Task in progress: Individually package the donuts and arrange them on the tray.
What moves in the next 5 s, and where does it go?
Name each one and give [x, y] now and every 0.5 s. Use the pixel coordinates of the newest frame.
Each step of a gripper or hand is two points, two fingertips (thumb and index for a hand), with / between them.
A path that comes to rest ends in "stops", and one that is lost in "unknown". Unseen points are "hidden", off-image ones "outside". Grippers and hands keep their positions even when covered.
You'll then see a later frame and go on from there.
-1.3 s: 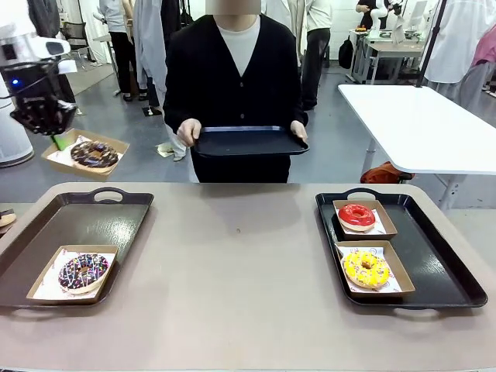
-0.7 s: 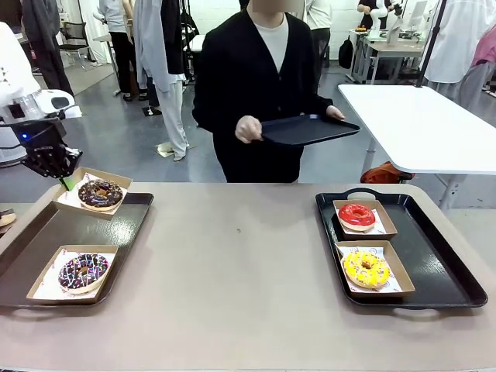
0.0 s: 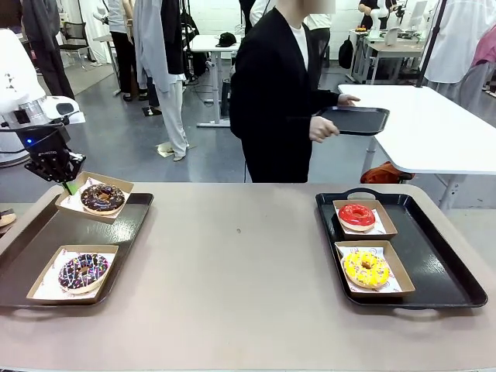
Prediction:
chocolate donut in paper box: [95, 198] [95, 203] [96, 208] [98, 212] [101, 214] [104, 217] stops
small empty black tray: [348, 121] [381, 123] [408, 125] [423, 133] [427, 140] stops
hand on the left: [338, 131]/[334, 136] [383, 137]/[378, 142] [419, 141]/[413, 146] [439, 148]/[438, 154] [445, 154]/[450, 162] [445, 155]/[451, 163] [444, 155]/[450, 164] [444, 155]/[450, 164] [444, 155]/[449, 164] [444, 151]/[449, 158] [444, 151]/[446, 159]
hand on the right: [360, 99]/[354, 107] [373, 101]/[369, 109] [387, 106]/[382, 111] [398, 115]/[398, 117] [401, 122]/[407, 121] stops
robot's left gripper: [73, 194]/[72, 194] [74, 196]/[73, 196] [75, 204]/[75, 204] [75, 207]/[75, 207] [79, 209]/[79, 209] [89, 210]/[82, 210] [96, 208]/[77, 208] [100, 205]/[72, 206] stops

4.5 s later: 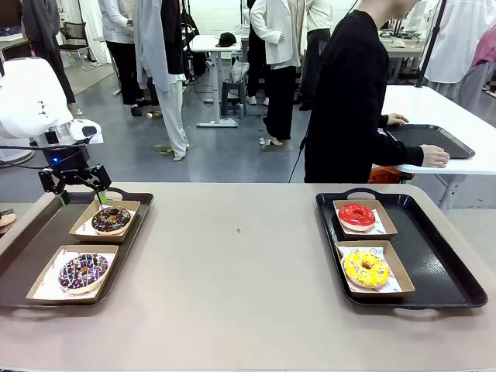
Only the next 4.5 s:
robot's left gripper: [102, 204]/[69, 205] [102, 204]/[69, 205] [102, 204]/[69, 205] [75, 161]/[41, 176] [3, 133]/outside outside outside outside stops

